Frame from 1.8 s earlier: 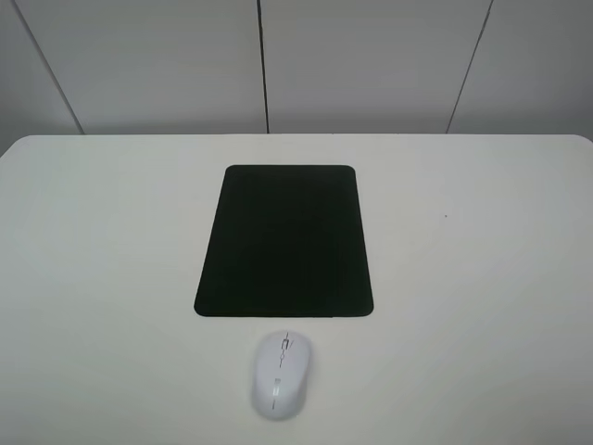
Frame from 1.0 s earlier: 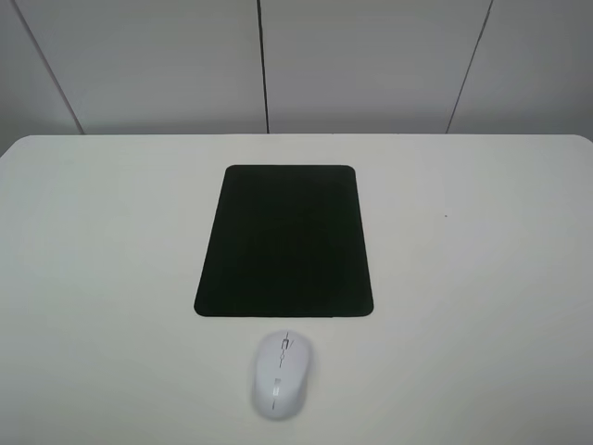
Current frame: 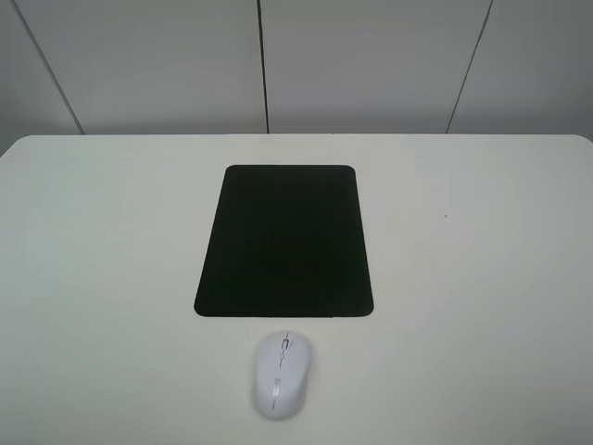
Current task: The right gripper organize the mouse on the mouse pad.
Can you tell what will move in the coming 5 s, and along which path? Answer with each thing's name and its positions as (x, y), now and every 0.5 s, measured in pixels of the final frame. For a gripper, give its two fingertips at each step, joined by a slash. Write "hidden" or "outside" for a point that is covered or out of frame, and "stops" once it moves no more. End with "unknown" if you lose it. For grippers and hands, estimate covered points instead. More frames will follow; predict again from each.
right gripper: outside outside outside (333, 284)/(406, 284) (270, 327)/(349, 315) (250, 348)/(333, 331) (244, 355)/(328, 343) (243, 363)/(326, 356) (243, 368)/(323, 362) (245, 371)/(322, 366) (252, 373)/(323, 369)

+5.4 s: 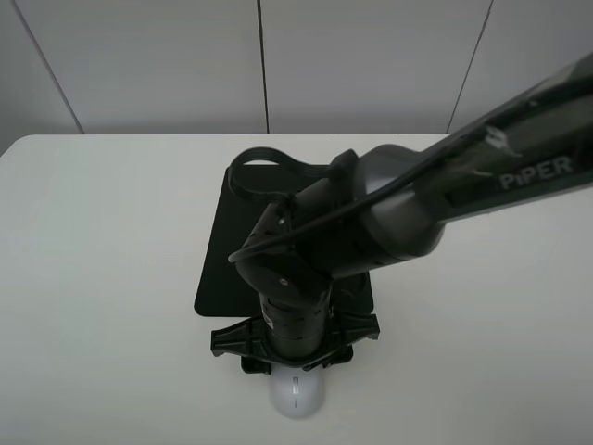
white computer mouse: (297, 373) (297, 373) (295, 361) (297, 308) (320, 223) (315, 198) (304, 200) (292, 203) (288, 210) (288, 217) (287, 218)
right gripper: (269, 373)/(324, 367) (269, 373)/(324, 367) (266, 361)/(322, 355) (270, 307)/(325, 301) (293, 222)/(347, 214) (290, 197)/(340, 190) (280, 199)/(327, 192) (270, 201)/(314, 196) (267, 208)/(309, 203) (263, 213)/(312, 208) (257, 204)/(316, 200)

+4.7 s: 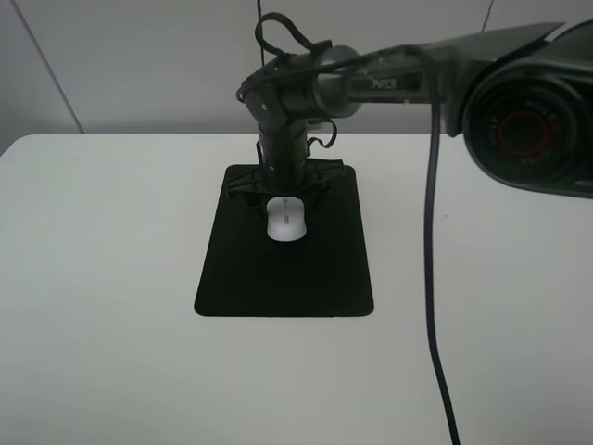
right gripper: (258, 213)/(314, 209) (256, 197)/(318, 192) (286, 189)/(352, 185) (362, 194)/(430, 192) (450, 193)/(521, 193) (517, 186)/(591, 189) outside outside outside outside outside

